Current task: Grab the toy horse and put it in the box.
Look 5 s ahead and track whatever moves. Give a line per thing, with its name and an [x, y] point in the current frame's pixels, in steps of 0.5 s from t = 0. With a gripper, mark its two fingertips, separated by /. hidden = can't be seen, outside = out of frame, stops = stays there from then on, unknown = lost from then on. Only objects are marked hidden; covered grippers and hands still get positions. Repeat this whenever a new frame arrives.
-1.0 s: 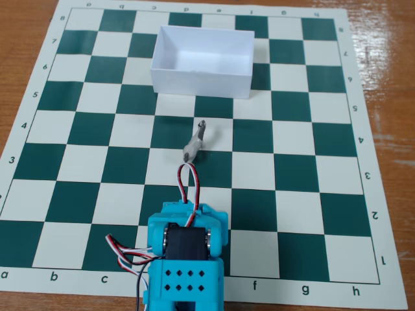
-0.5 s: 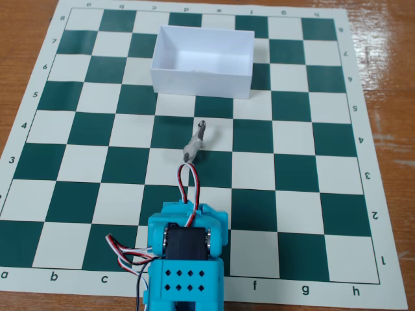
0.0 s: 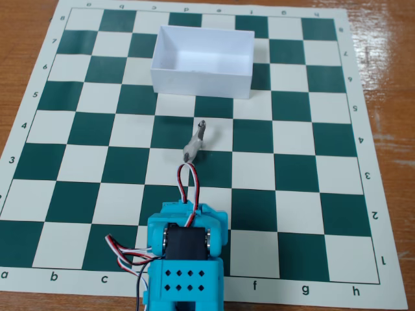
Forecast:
gray toy horse: [195, 143] [195, 143] hidden hidden hidden hidden hidden hidden hidden hidden [193, 63]
gripper: outside outside outside [197, 250]/[183, 282] [204, 228]/[192, 256] [205, 225]/[195, 249] [200, 221]/[199, 224] [231, 102]/[230, 105] [213, 110]/[209, 123] [215, 129]/[211, 142] [201, 254]/[201, 254]

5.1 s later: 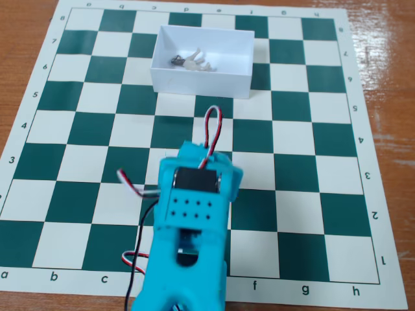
gripper: [197, 279]/[197, 279] outside outside stops

